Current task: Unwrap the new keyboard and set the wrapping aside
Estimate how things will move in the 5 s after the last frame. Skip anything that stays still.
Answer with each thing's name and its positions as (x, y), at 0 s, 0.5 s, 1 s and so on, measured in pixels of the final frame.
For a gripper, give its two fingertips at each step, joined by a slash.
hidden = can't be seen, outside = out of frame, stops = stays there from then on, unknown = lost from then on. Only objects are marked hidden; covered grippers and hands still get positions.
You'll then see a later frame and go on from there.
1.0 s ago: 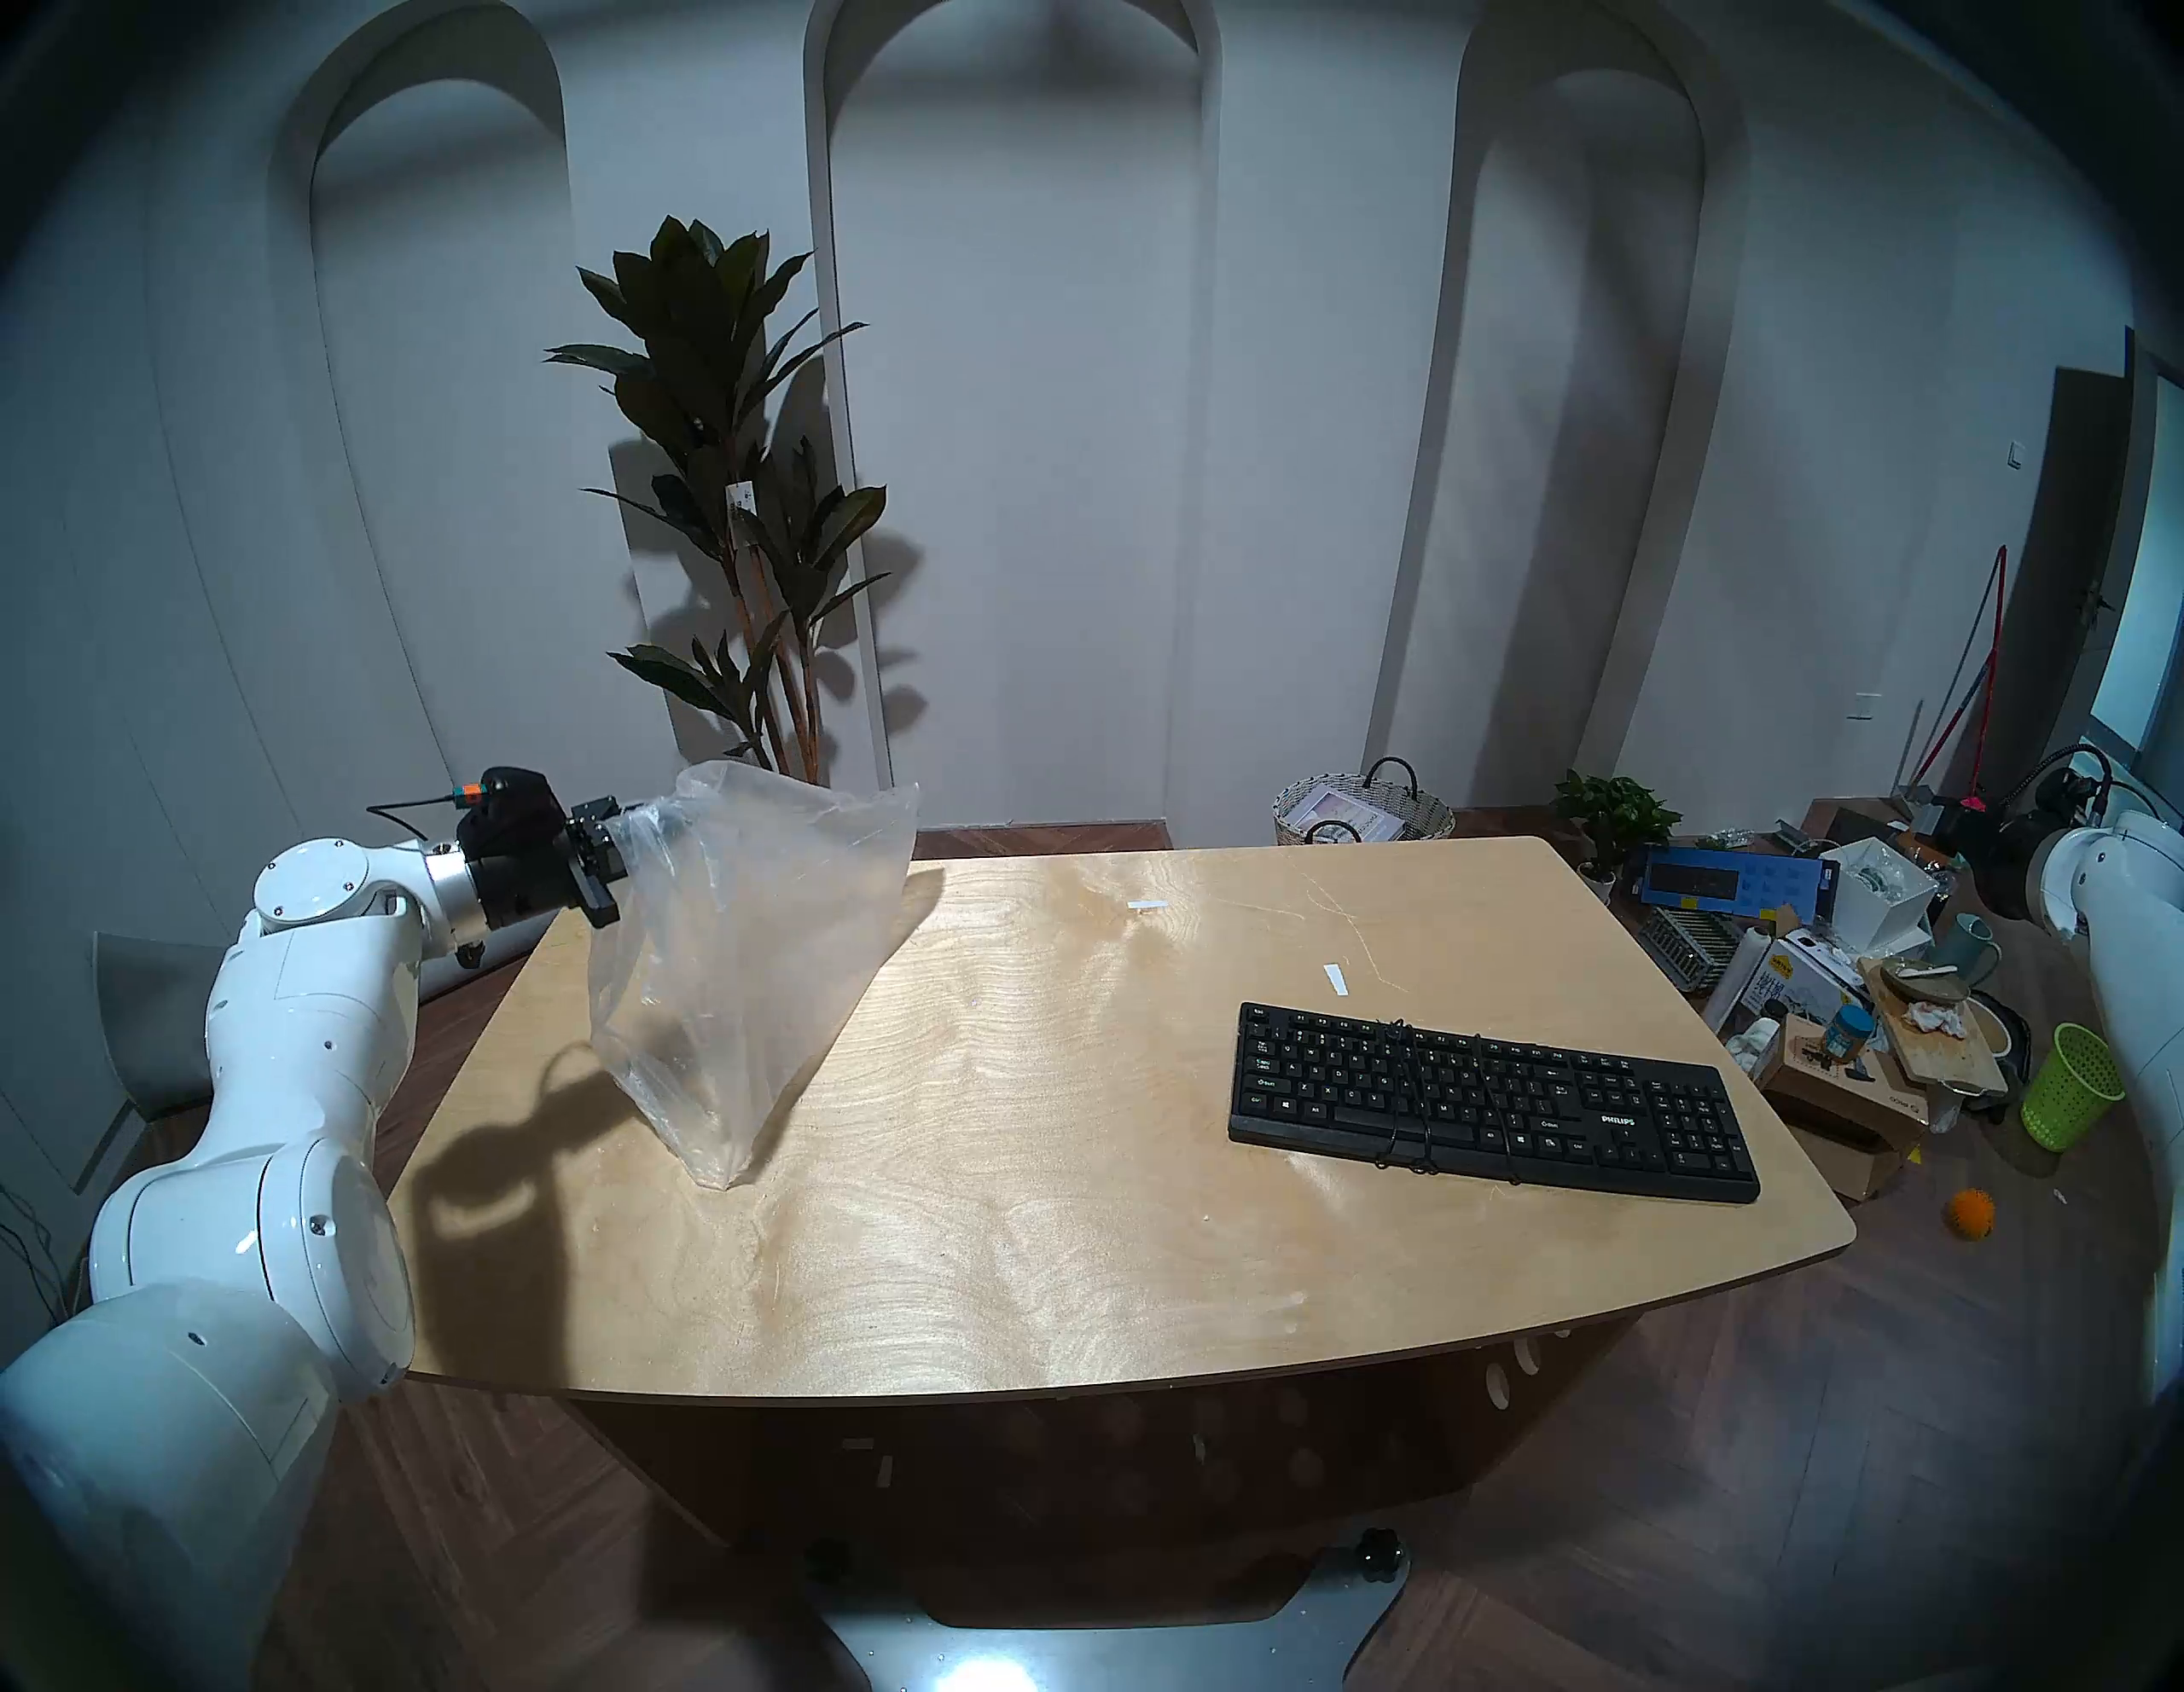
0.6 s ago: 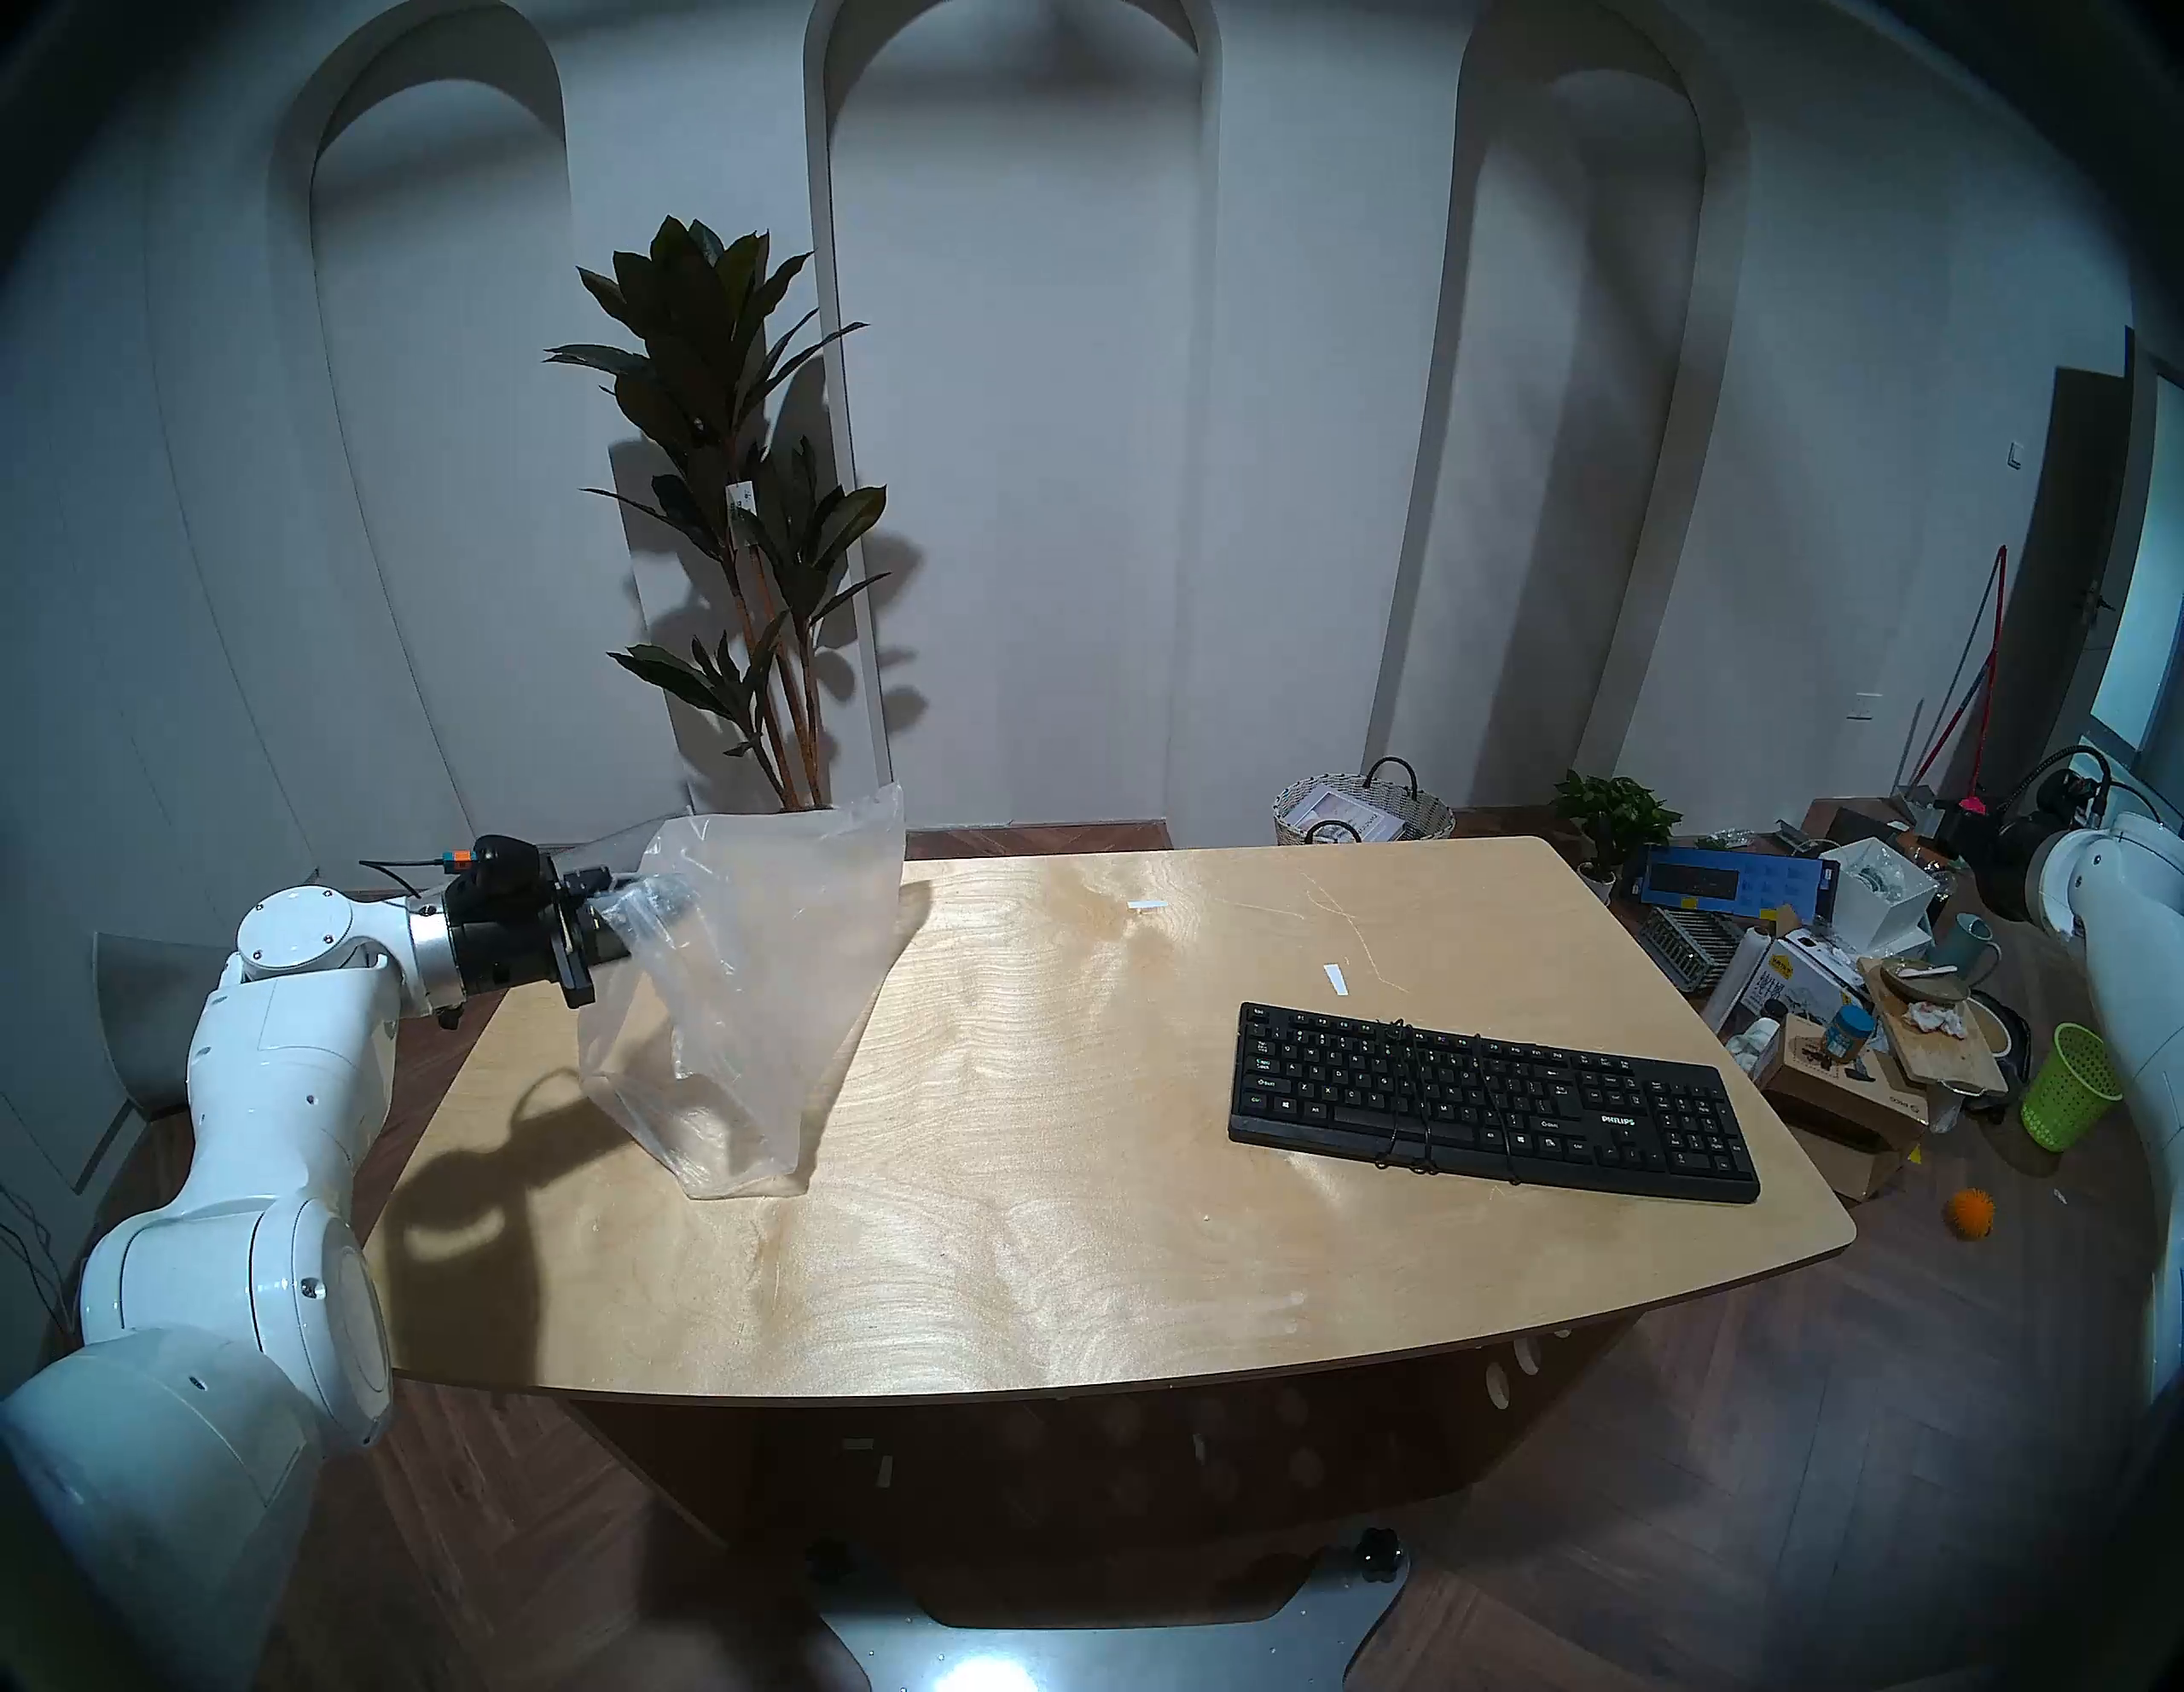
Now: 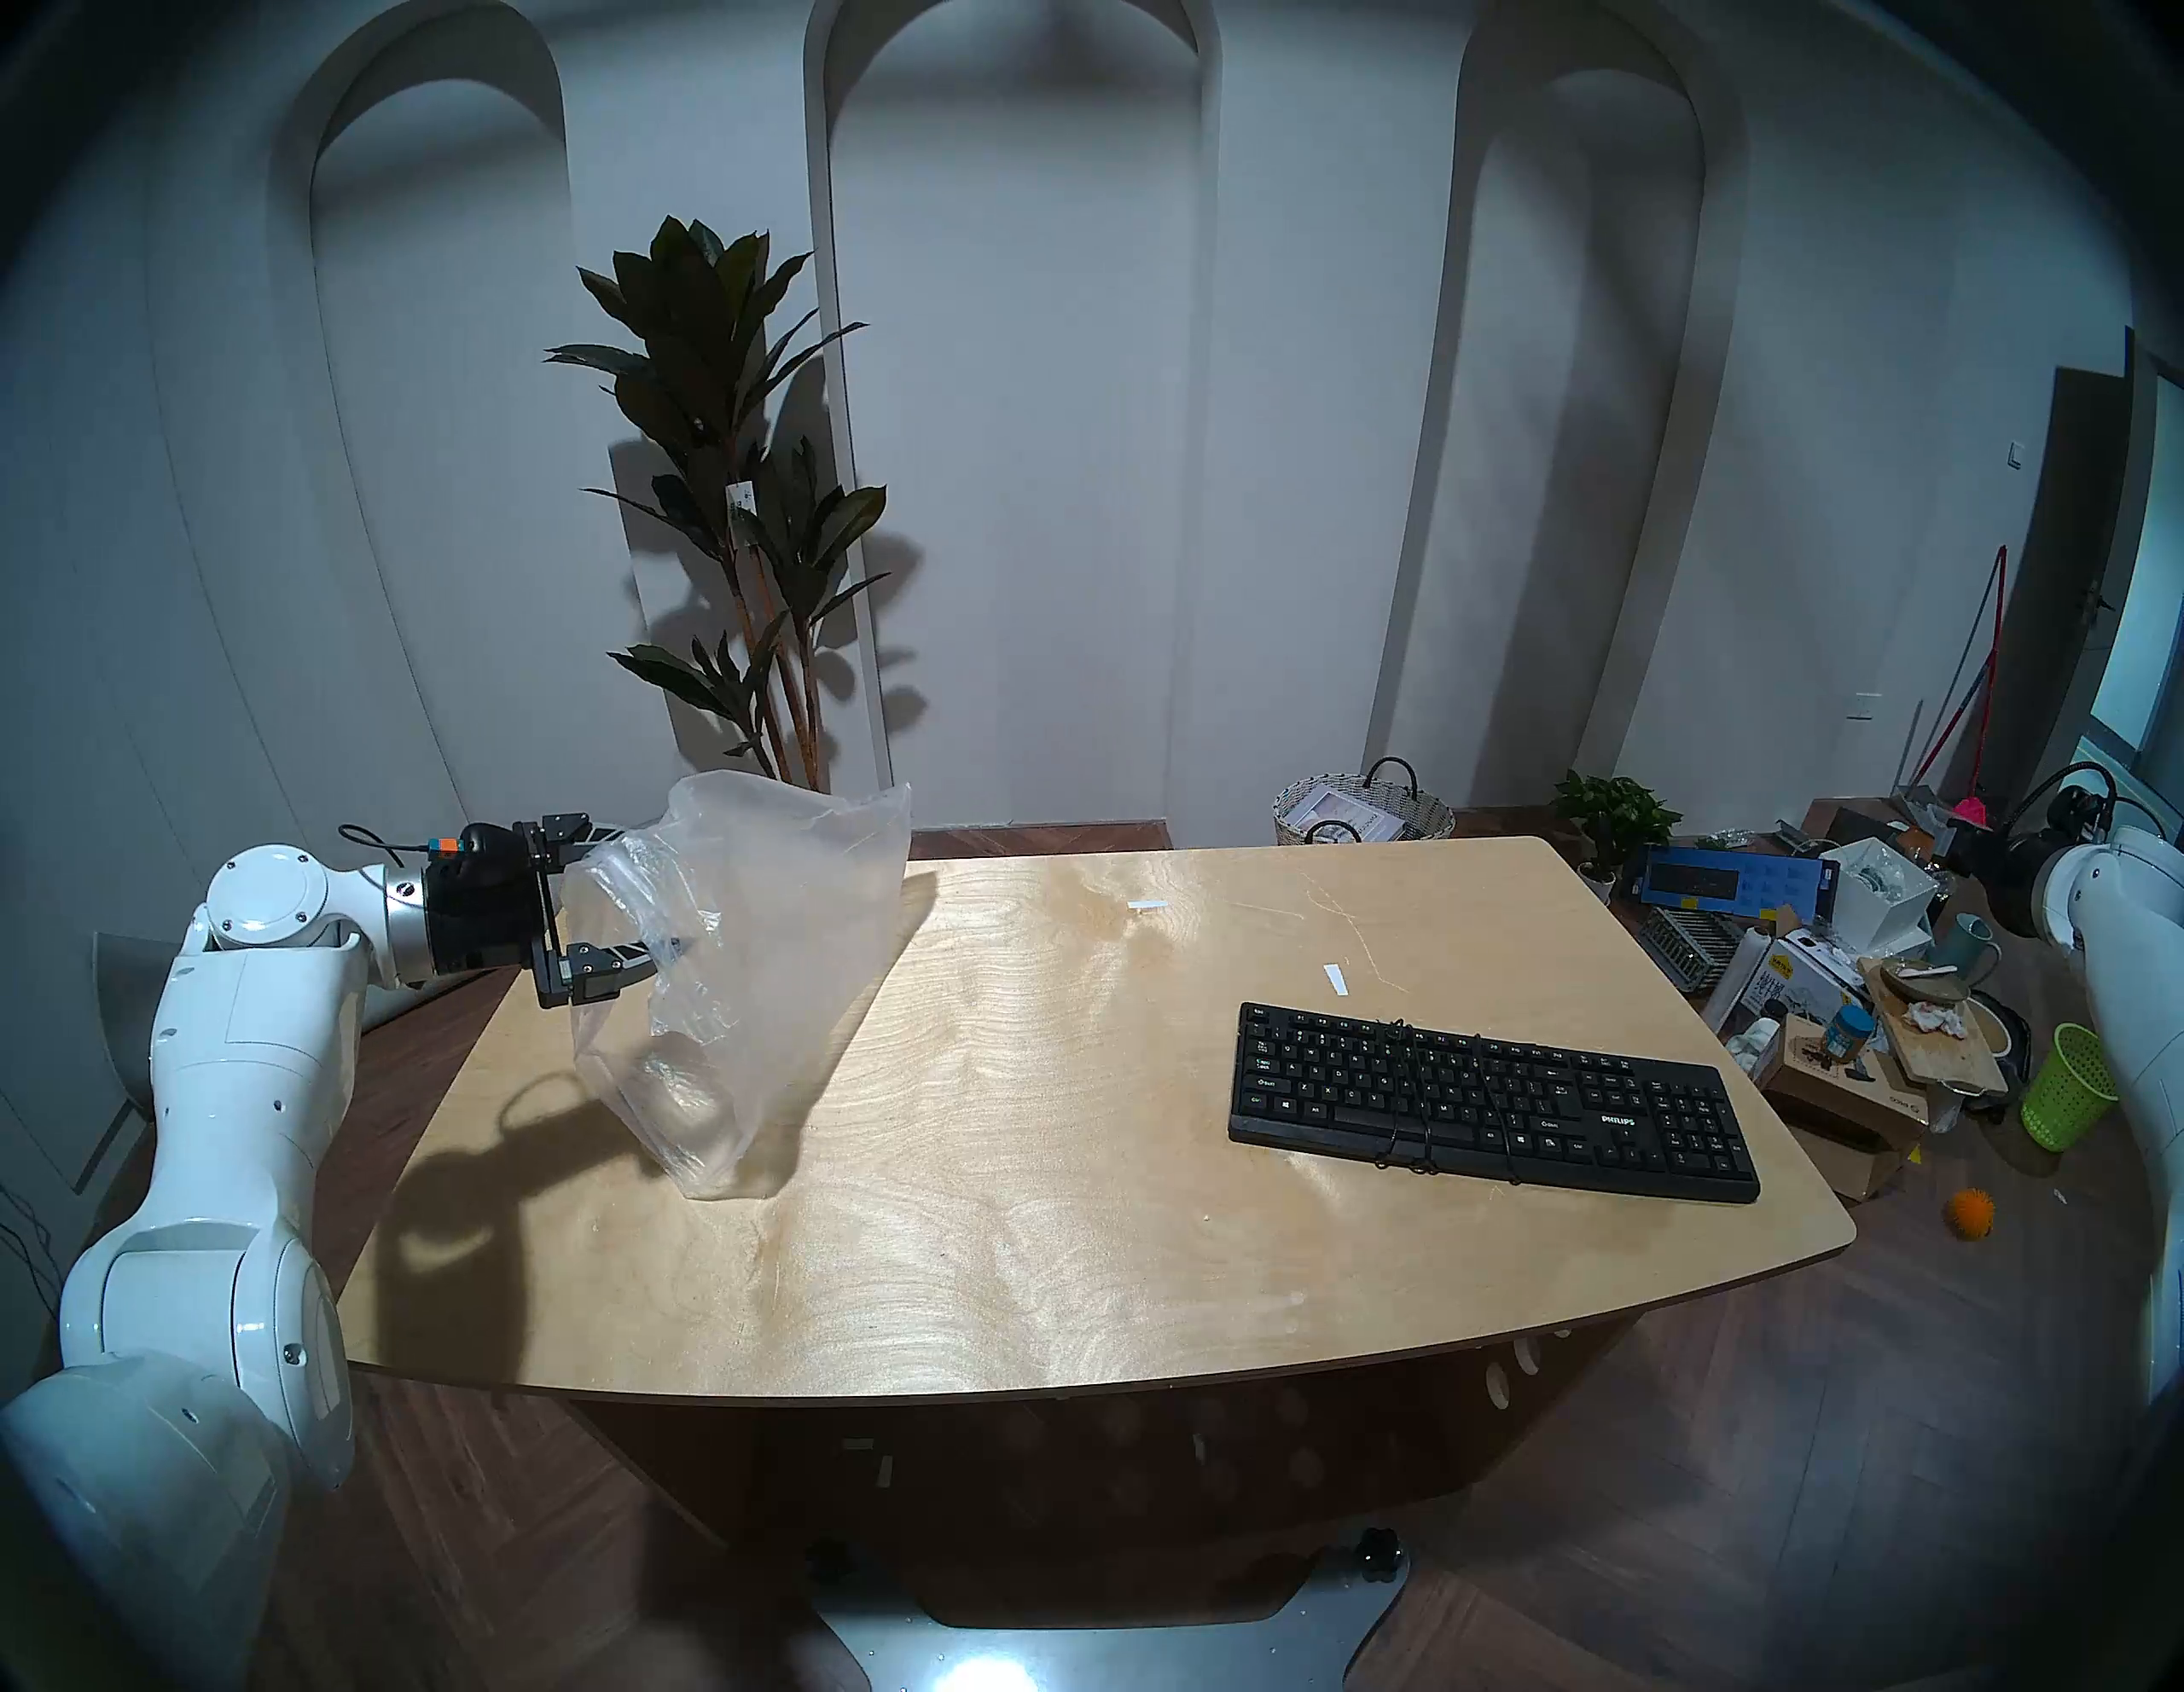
translucent plastic bag: (741, 955) (723, 928) (706, 918) (675, 966) (672, 986) (687, 963) (725, 947) (764, 915) (816, 887) (795, 1034) (788, 1136)
robot's left gripper: (668, 852)/(691, 934) (684, 784)/(704, 885) (705, 746)/(718, 860) (728, 719)/(721, 837) (757, 872)/(705, 961) (700, 798)/(625, 863) (774, 845)/(685, 884) (840, 753)/(753, 795) (852, 678)/(769, 730) (800, 605)/(726, 672) (769, 489)/(717, 584)
robot's right gripper: (2011, 887)/(1949, 847) (2027, 924)/(1971, 883) (2028, 937)/(1971, 896) (2018, 942)/(1959, 902) (2023, 962)/(1966, 922) (2017, 989)/(1960, 950) (2017, 1009)/(1960, 973) (1772, 904)/(1695, 886) (1454, 852)/(1383, 859) (1180, 872)/(1112, 914) (1326, 775)/(1251, 822)

